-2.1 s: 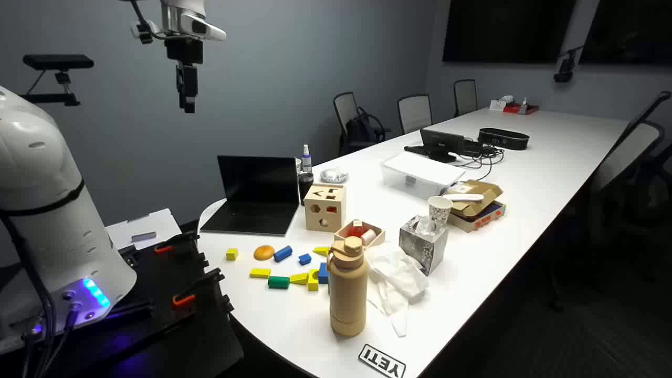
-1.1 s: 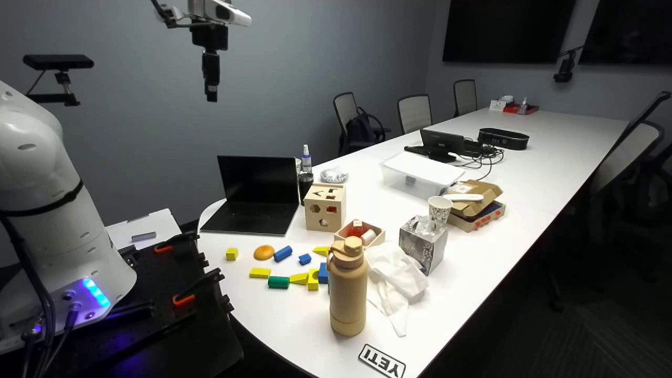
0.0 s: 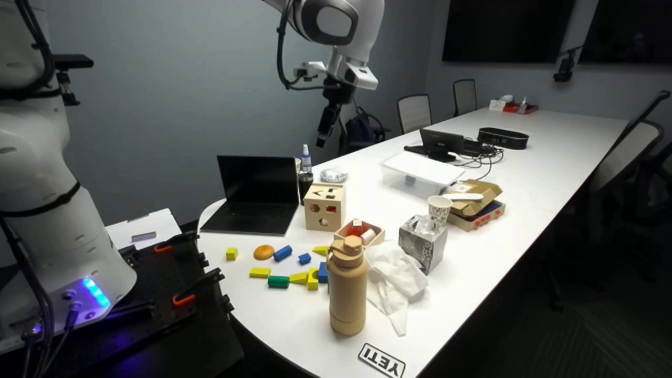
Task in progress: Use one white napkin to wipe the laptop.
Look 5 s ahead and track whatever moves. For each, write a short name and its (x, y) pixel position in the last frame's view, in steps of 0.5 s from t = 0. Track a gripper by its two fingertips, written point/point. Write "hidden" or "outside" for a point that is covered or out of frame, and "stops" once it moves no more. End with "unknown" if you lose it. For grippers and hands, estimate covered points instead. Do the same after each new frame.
white napkin: (396, 270) (396, 270) (396, 270) (396, 270) (396, 270) (396, 270) (396, 270) (394, 271) (392, 271) (392, 266) (379, 239)
gripper: (321, 147)/(327, 136) (322, 138)/(327, 124) (337, 147)/(344, 133) (357, 183)/(369, 172) (354, 220)/(373, 214) (359, 250)/(381, 244) (367, 261)/(389, 255) (366, 268)/(385, 263) (374, 268)/(381, 267) (379, 264)/(380, 264) (375, 230)/(375, 230)

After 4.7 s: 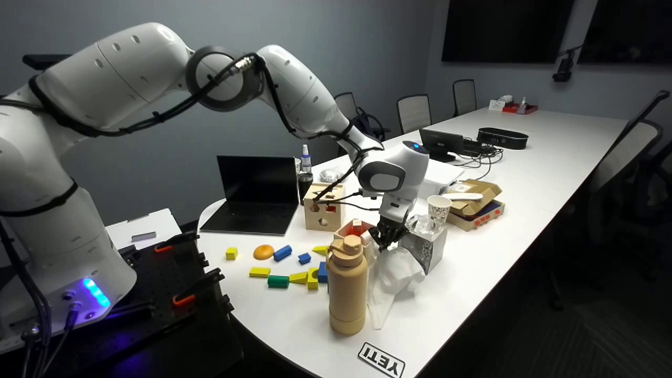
white napkin: (392, 264) (367, 218) (342, 195) (320, 182) (315, 186) (311, 188) (297, 197) (280, 205) (274, 206) (267, 201) (260, 197)
gripper: (383, 253)/(383, 253) (360, 203)/(360, 203) (330, 165)/(330, 165) (307, 171)/(307, 170) (302, 174)/(302, 174) (302, 175)/(302, 175) (286, 187)/(286, 187) (264, 194)/(264, 194) (261, 190)/(262, 190) (258, 181)/(258, 181) (250, 178)/(250, 178)

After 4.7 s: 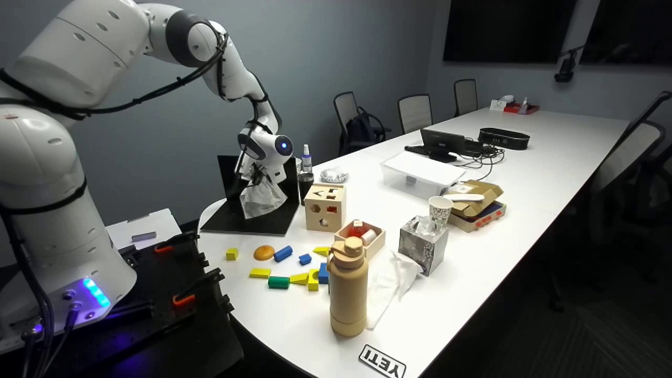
white napkin: (261, 197) (259, 197) (256, 197) (255, 196) (260, 195) (272, 195) (279, 194) (278, 191) (269, 190) (261, 188) (267, 187)
gripper: (255, 178)/(255, 178) (245, 179)/(245, 178) (241, 181)/(241, 180) (245, 181)/(245, 180) (252, 180)/(252, 180) (268, 178)/(268, 178) (280, 177)/(280, 177) (272, 175)/(272, 175) (257, 175)/(257, 175) (249, 175)/(248, 174) (257, 173)/(257, 173)

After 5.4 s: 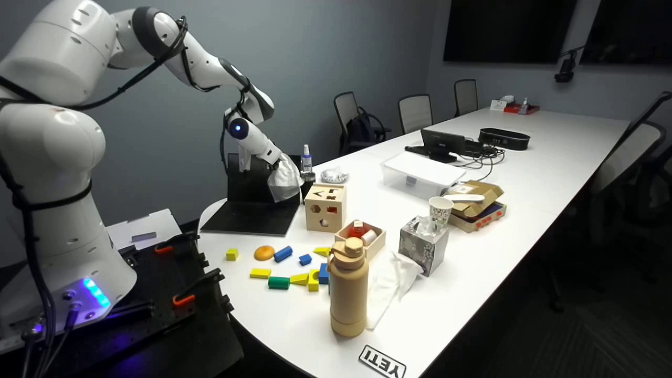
white napkin: (285, 178) (281, 173) (280, 177) (301, 181) (325, 191) (343, 198) (358, 200) (369, 206) (377, 223) (384, 239) (388, 250)
gripper: (279, 164)/(279, 164) (276, 155)/(276, 155) (278, 162)/(279, 161) (299, 161)/(299, 161) (327, 163)/(327, 163) (351, 177)/(351, 176) (367, 166)/(368, 166) (377, 178)/(378, 177) (384, 195)/(384, 194) (384, 215)/(385, 214) (372, 216)/(387, 208)

